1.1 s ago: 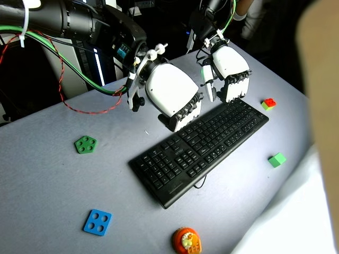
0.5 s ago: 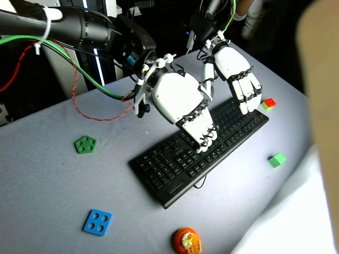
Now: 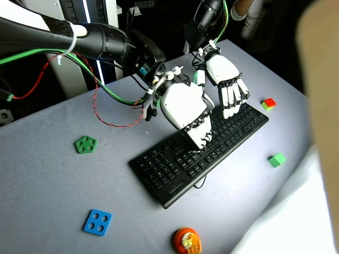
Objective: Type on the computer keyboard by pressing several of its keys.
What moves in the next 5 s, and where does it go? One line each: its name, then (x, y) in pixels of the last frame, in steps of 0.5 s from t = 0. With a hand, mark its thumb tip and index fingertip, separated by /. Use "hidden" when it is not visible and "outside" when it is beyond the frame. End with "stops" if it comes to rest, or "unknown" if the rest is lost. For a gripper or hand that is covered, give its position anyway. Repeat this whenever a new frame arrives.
left white robot hand: (210, 115)/(208, 139) (215, 116)/(213, 140) (215, 117)/(213, 135) (216, 118)/(212, 138) (215, 117)/(214, 135) (214, 116)/(215, 135) (209, 113)/(210, 137) (201, 109)/(203, 133) (199, 109)/(202, 131) stops
right white robot hand: (203, 101)/(226, 117) (204, 106)/(227, 120) (204, 106)/(225, 120) (205, 105)/(223, 120) (206, 105)/(225, 120) (210, 106)/(233, 120) (216, 106)/(242, 118) (217, 107)/(240, 115) (218, 107)/(229, 110) (217, 110)/(231, 114) (218, 111)/(235, 119)

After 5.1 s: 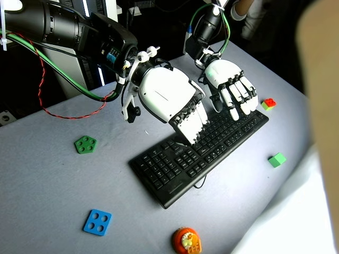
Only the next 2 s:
left white robot hand: (199, 109)/(203, 129) (201, 107)/(206, 128) (203, 106)/(211, 128) (199, 108)/(206, 128) (192, 111)/(193, 123)
right white robot hand: (219, 111)/(236, 120) (206, 106)/(238, 120) (207, 101)/(240, 117) (210, 98)/(236, 111) (216, 95)/(229, 99)

